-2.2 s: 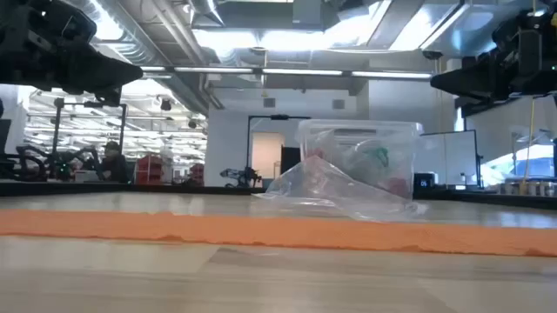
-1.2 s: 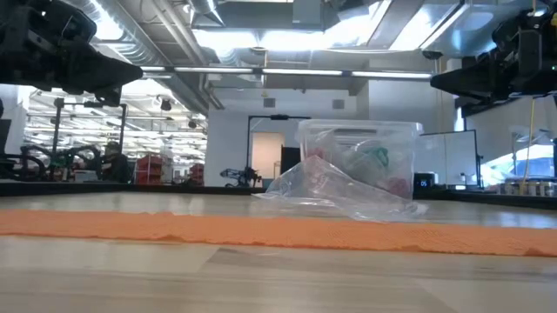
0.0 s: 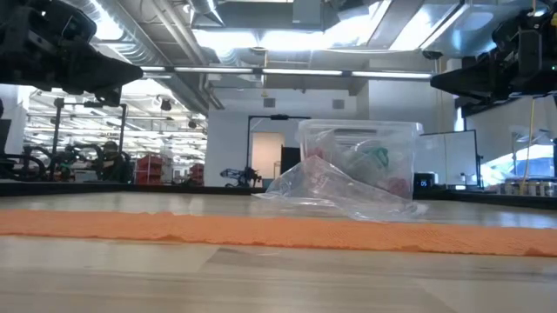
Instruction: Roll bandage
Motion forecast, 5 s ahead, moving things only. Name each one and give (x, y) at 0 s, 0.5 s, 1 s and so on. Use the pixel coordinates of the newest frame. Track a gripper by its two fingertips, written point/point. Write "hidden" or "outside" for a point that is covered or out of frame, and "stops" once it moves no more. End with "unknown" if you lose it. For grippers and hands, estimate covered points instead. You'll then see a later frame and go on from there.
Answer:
robot's left gripper: (144, 86)/(144, 86) (147, 16)/(147, 16) (187, 22)/(187, 22) (112, 32)/(112, 32) outside outside outside outside outside outside outside
robot's right gripper: (431, 85)/(430, 86) (431, 82)/(430, 84) (430, 77)/(429, 79) (431, 79)/(430, 80) (435, 67)/(431, 73) (431, 79)/(427, 86) (430, 84)/(427, 89) (428, 92)/(426, 96) stops

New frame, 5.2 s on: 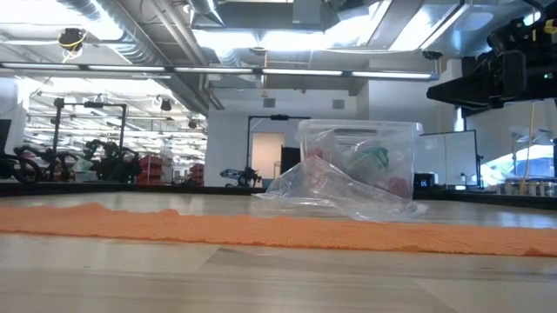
orange bandage: (273, 230) (270, 230) (268, 230) (267, 229) (264, 229) (261, 229) (258, 228) (259, 227) (270, 226) (256, 216) (312, 182)
robot's left gripper: outside outside outside outside outside outside outside outside (10, 187)/(15, 194) (75, 146)/(75, 147) (169, 20)/(169, 20)
robot's right gripper: (428, 94)/(426, 97) (428, 93)/(426, 97) (428, 89)/(426, 93) (428, 93)/(426, 96) (427, 94)/(426, 96) (427, 94)/(426, 95) (427, 93)/(426, 95) (427, 93)/(426, 95) (427, 93)/(426, 95) (427, 86)/(426, 90) (438, 38)/(429, 49)

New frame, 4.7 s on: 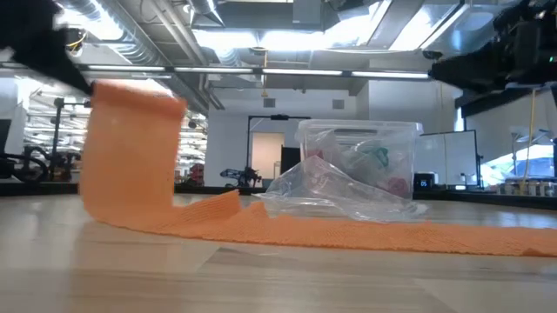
orange bandage: (244, 210) (357, 163) (415, 167) (437, 169) (342, 165) (311, 162) (317, 155) (323, 148) (345, 142) (390, 137) (398, 122)
robot's left gripper: (106, 95)/(106, 95) outside outside outside outside outside outside outside outside (249, 9)/(249, 9) (255, 34)/(255, 34)
robot's right gripper: (432, 65)/(427, 72) (430, 31)/(421, 42) outside outside (352, 20)/(347, 29) (319, 51)/(317, 66) (303, 14)/(295, 34) (295, 19)/(293, 24) outside outside outside

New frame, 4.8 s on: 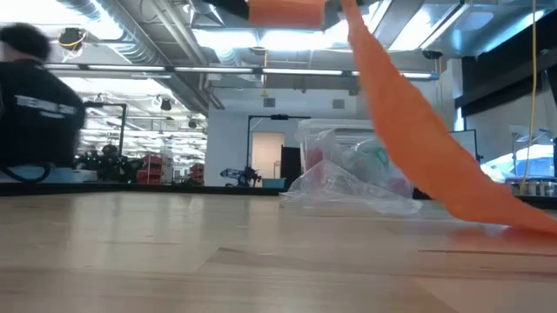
orange bandage: (418, 135) (368, 114) (328, 137) (333, 144) (322, 147) (314, 150) (313, 147) (331, 147) (336, 146) (322, 144) (309, 142)
robot's left gripper: (251, 27)/(251, 27) (256, 36)/(256, 36) outside outside outside outside outside outside (252, 11)/(252, 11) (265, 33)/(265, 33) (262, 30)/(262, 30)
robot's right gripper: outside outside outside outside/(326, 3) (323, 2)/(319, 15) outside/(303, 8) (285, 4)/(284, 13) outside outside outside outside/(280, 5)

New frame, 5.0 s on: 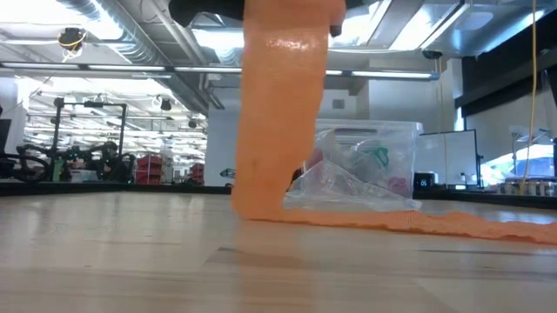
orange bandage: (309, 142) (303, 167) (313, 176) (313, 178) (315, 178) (332, 171) (340, 165) (355, 113) (350, 79) (319, 79) (324, 104)
robot's left gripper: (262, 30)/(262, 30) (251, 84)/(251, 84) (255, 115)/(255, 115) (253, 120)/(253, 120) (254, 119)/(254, 119) (271, 102)/(271, 102) (279, 82)/(279, 82) (272, 87)/(272, 87) (272, 114)/(272, 114) (254, 128)/(254, 128) (253, 123)/(253, 123)
robot's right gripper: outside/(280, 5) (278, 28)/(284, 54) (276, 77)/(284, 95) (325, 56)/(325, 77) (394, 95)/(377, 110) (357, 127)/(346, 142) (321, 127)/(314, 137) outside outside outside (273, 65)/(274, 68)

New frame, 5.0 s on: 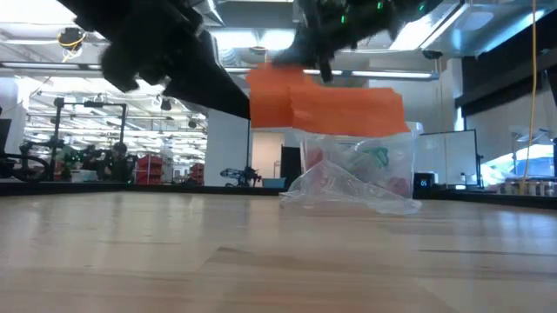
orange bandage: (324, 104) (317, 130) (323, 138) (323, 159) (329, 155) (332, 150) (332, 146) (344, 91) (364, 42) (309, 43) (312, 61)
clear plastic bag: (345, 190) (345, 190) (345, 190) (348, 188) (350, 185) (350, 185) (352, 185) (353, 184) (379, 189) stops
robot's left gripper: (253, 123)/(253, 123) (241, 141)/(241, 141) (253, 145)/(253, 145) (270, 144)/(270, 144) (275, 140)/(275, 140) (278, 136)/(278, 136) (276, 134)/(276, 134) (275, 38)/(275, 38) outside outside outside
robot's right gripper: (273, 65)/(274, 68) (308, 88)/(311, 105) (319, 74)/(320, 93) (391, 50)/(371, 70) (442, 136)/(416, 146) (409, 110)/(399, 122) (364, 2)/(364, 3) (365, 103)/(365, 103) (402, 90)/(396, 97) (381, 15)/(373, 32) outside

